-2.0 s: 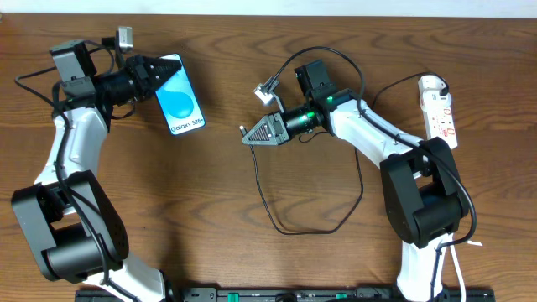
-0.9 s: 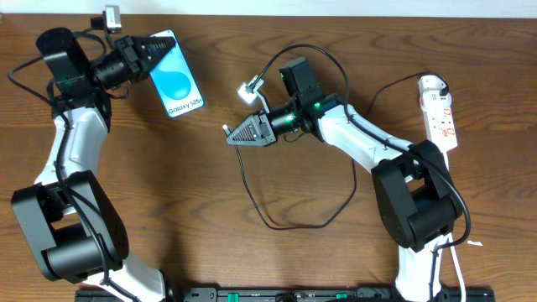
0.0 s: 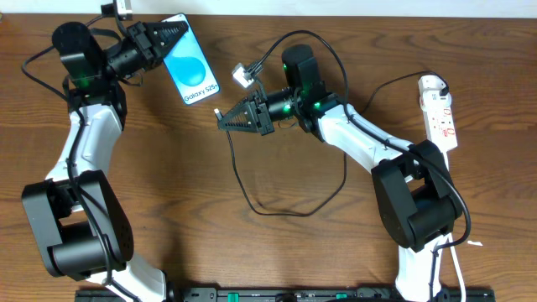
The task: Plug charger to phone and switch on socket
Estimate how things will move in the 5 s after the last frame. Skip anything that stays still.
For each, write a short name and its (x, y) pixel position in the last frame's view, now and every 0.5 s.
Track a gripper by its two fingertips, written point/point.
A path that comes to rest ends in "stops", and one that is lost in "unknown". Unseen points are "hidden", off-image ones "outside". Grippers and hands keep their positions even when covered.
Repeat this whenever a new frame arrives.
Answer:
blue Galaxy smartphone: (188, 59) (186, 46) (187, 51) (187, 51) (190, 51) stops
black charger cable: (320, 149) (316, 144) (315, 143) (314, 143) stops
robot's left gripper: (184, 25)/(184, 25) (179, 10)/(179, 10) (183, 15)/(183, 15) (182, 14)/(182, 13) (188, 14)/(188, 13) (190, 16)/(190, 15) stops
robot's right gripper: (220, 125)/(220, 125) (217, 117)/(217, 117) (216, 116)/(216, 116) (213, 117)/(213, 117) (212, 114)/(212, 114) stops

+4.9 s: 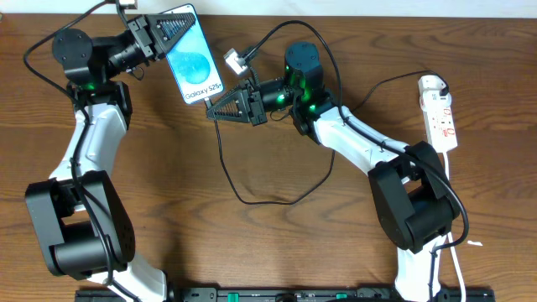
blue Galaxy smartphone: (191, 54) (191, 55) (191, 57) (191, 57) (194, 63) (195, 66) (171, 64) (160, 65) (159, 68) (169, 75) (202, 99)
black charger cable: (311, 143) (310, 143) (310, 143) (310, 143) (310, 146) (310, 147) (300, 143) (294, 143) (293, 144) (298, 148) (313, 161)
robot's left gripper: (193, 18)/(193, 18) (193, 19)/(193, 18) (195, 21)/(195, 21) (194, 21)/(195, 21) (200, 27)/(200, 27) (202, 31)/(202, 31) (175, 28)/(175, 27) (157, 29)/(157, 28) (159, 31)/(159, 31) (176, 38)/(176, 38) (207, 71)/(207, 70)
robot's right gripper: (209, 113)/(209, 113) (208, 112)/(208, 112) (207, 112)/(207, 112) (207, 111)/(207, 111) (207, 108)/(207, 107) (207, 108)/(209, 96) (213, 104)/(215, 93) (219, 103)/(230, 101) (247, 104)/(272, 109) (273, 91)/(307, 94) (276, 91)/(311, 94)

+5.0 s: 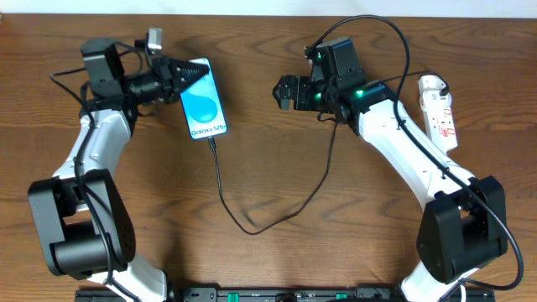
blue Galaxy smartphone: (202, 99) (216, 122) (227, 132) (225, 136) (223, 141) (224, 147) (224, 153) stops
black charger cable: (313, 161) (324, 171) (330, 176) (330, 177) (331, 178) (331, 180) stops
robot's left gripper: (207, 71)/(207, 70) (220, 98)/(220, 98) (230, 108)/(231, 108) (228, 112)/(229, 111) (225, 115)/(226, 115) (227, 129)/(228, 129) (226, 133)/(227, 133) (224, 134)/(225, 133) (223, 134)/(226, 133) (221, 135)/(232, 129) (217, 137)/(232, 131)

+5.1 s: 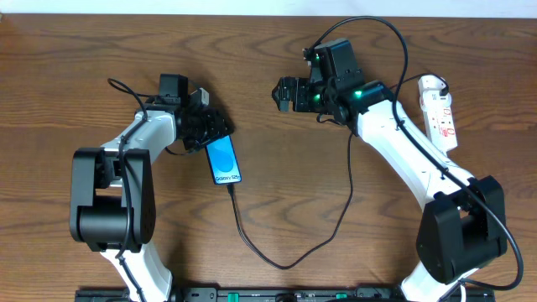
robot's left gripper: (216, 138)/(231, 131) (213, 139)/(228, 132) (209, 140)/(225, 133) (209, 140)/(225, 133) (192, 148)/(217, 138) (169, 120)/(200, 114) (155, 113)/(199, 105) stops
robot's right gripper: (275, 93)/(310, 96) (275, 93)/(310, 96) (275, 93)/(310, 96) (275, 93)/(310, 96) (275, 93)/(311, 95) (277, 92)/(313, 94) (278, 92)/(314, 94) (278, 92)/(314, 94) (279, 92)/(315, 94) (310, 105)/(347, 109) (343, 105)/(379, 113)

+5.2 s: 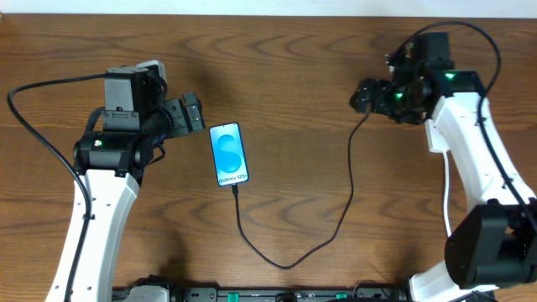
robot's right gripper: (355, 101)/(391, 110) (395, 101)/(431, 113) (435, 102)/(476, 116) (439, 114)/(480, 123) (437, 108)/(476, 111) (449, 91)/(488, 95) (438, 103)/(471, 107) (432, 105)/(463, 109) (427, 103)/(456, 108) (424, 101)/(452, 107) (423, 102)/(451, 108)

